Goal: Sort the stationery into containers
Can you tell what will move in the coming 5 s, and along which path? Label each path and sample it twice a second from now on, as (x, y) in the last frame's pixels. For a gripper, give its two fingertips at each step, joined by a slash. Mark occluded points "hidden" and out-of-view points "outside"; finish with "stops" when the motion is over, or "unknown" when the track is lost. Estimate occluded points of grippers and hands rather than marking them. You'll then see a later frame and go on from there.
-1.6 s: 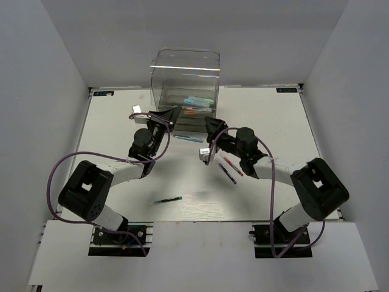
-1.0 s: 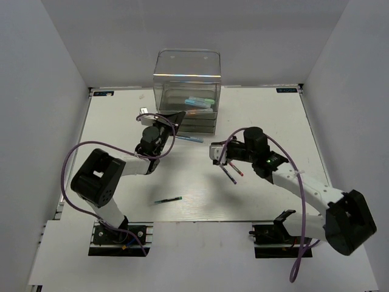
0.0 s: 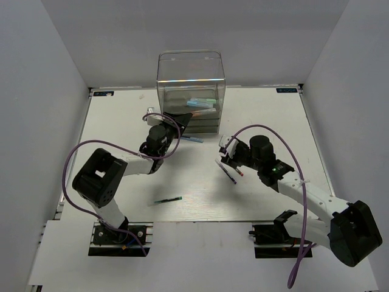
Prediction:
red pen: (232, 165) (232, 165) (232, 165) (232, 165) (232, 165) (232, 165) (232, 165) (232, 165) (232, 165) (232, 163) (223, 146)
robot's left gripper: (187, 119)/(191, 113) (187, 125)/(187, 124) (187, 128)/(189, 125) (188, 125)/(189, 120) (189, 122)/(190, 119) (189, 120)/(190, 120) (190, 129)/(190, 129) (188, 135)/(191, 127) (179, 146)/(186, 136) (162, 172)/(172, 159) (159, 183)/(169, 165)
robot's right gripper: (221, 156)/(226, 145) (225, 147)/(225, 147) (229, 144)/(229, 144) (231, 145)/(231, 145) (232, 145)/(232, 145) (231, 145)/(231, 145) (230, 146)/(233, 144) (229, 154)/(234, 150) (231, 168)/(236, 163) (233, 165)/(233, 165) (227, 146)/(227, 146)

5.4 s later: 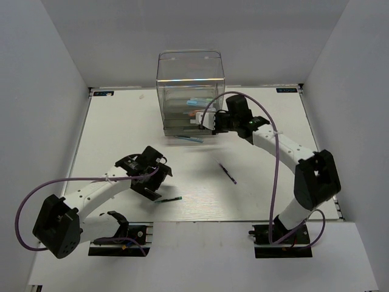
red pen: (205, 130) (196, 130) stops
green pen: (166, 201) (166, 201) (166, 201) (166, 201) (167, 196) (173, 182) (186, 148) (194, 128) (194, 125) stops
robot's left gripper: (160, 195)/(170, 177) (161, 200)/(171, 182) (162, 201)/(171, 183) (162, 206)/(170, 190) (167, 200)/(170, 195) (172, 184)/(173, 182) (190, 139)/(190, 137) (195, 128)/(195, 126) (194, 124)/(194, 122) (193, 126)/(193, 119) (191, 134)/(192, 130)
robot's right gripper: (210, 122)/(210, 122) (201, 120)/(201, 120) (201, 123)/(201, 119) (207, 131)/(207, 129) (216, 150)/(220, 139) (222, 154)/(233, 138) (230, 152)/(235, 147) (233, 152)/(238, 147) (233, 154)/(241, 147) (232, 157)/(239, 149) (227, 172)/(233, 165)

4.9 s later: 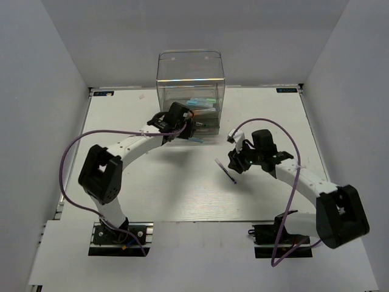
red pen: (196, 131) (196, 131) (196, 131) (196, 131) (196, 131) (196, 131) hidden hidden hidden hidden (196, 119)
green pen: (193, 122) (193, 122) (193, 122) (193, 122) hidden hidden hidden hidden hidden hidden (191, 110)
purple pen: (226, 172) (226, 172) (226, 172) (208, 133) (201, 129) (196, 128) hidden hidden hidden hidden hidden
robot's left gripper: (194, 129)/(195, 127) (168, 148)/(178, 134) (162, 168)/(172, 154) (167, 171)/(175, 158) (167, 170)/(178, 158) (166, 171)/(178, 160) (166, 171)/(178, 160) (166, 170)/(178, 159) (170, 165)/(177, 158) (180, 146)/(184, 139) (194, 128)/(196, 123)
robot's right gripper: (228, 166)/(233, 159) (226, 176)/(231, 169) (228, 173)/(228, 172) (214, 134)/(214, 134) (200, 121)/(200, 120) (199, 122)/(199, 122) (195, 136)/(195, 136) (197, 125)/(197, 125) (199, 121)/(199, 121) (209, 143)/(211, 138) (230, 150)/(230, 150)

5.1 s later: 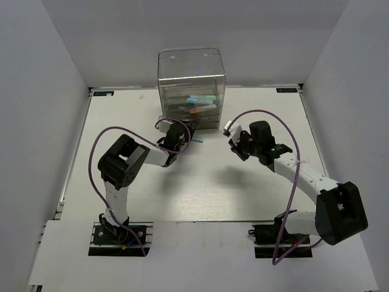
clear plastic drawer organizer: (191, 89) (191, 89) (191, 88) (191, 88) (191, 90) (189, 94) (188, 97) (188, 96) stops
light blue utility knife: (189, 139) (189, 139) (189, 139) (189, 139) (188, 141) (186, 145) (184, 150) stops
robot's left gripper: (195, 126)/(196, 122) (194, 127)/(195, 123) (193, 126)/(193, 124) (193, 125)/(194, 124) (193, 128)/(193, 127) (188, 137)/(189, 136) (187, 145)/(187, 144) (191, 139)/(192, 138) (193, 135)/(193, 134) (190, 134)/(190, 133) (189, 137)/(191, 133)
robot's right gripper: (232, 150)/(232, 150) (234, 149)/(234, 149) (232, 152)/(233, 150) (232, 152)/(233, 150) (231, 152)/(233, 150) (231, 152)/(232, 150) (230, 151)/(232, 149) (230, 153)/(232, 150) (230, 153)/(232, 150) (230, 153)/(232, 149) (226, 160)/(234, 146)

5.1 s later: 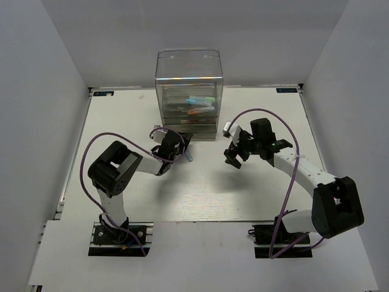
light blue utility knife: (184, 150) (184, 150) hidden hidden hidden (184, 159) hidden hidden hidden hidden hidden
robot's left gripper: (189, 139)/(191, 134) (184, 144)/(188, 138) (152, 173)/(158, 163) (145, 185)/(152, 174) (145, 185)/(152, 174) (146, 184)/(153, 172) (148, 182)/(155, 171) stops
robot's right gripper: (225, 161)/(233, 145) (219, 161)/(220, 158) (191, 159)/(195, 152) (183, 160)/(189, 153) (185, 159)/(189, 154) (192, 168)/(193, 166) (198, 146)/(199, 144) (204, 127)/(204, 124) (198, 122)/(198, 120) (201, 131)/(200, 124) (197, 129)/(197, 129)

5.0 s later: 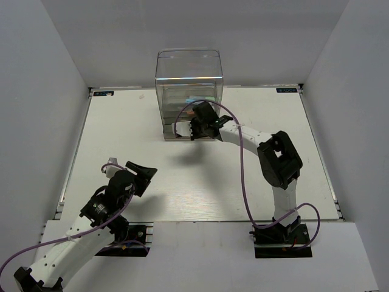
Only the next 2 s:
robot's left gripper: (149, 180)/(156, 169) (149, 180)/(155, 169) (149, 180)/(156, 169) (150, 179)/(157, 168) (155, 170)/(164, 160)
robot's right gripper: (197, 129)/(197, 129) (193, 138)/(193, 138) (196, 130)/(196, 130) (196, 133)/(196, 132) (209, 140)/(219, 124)

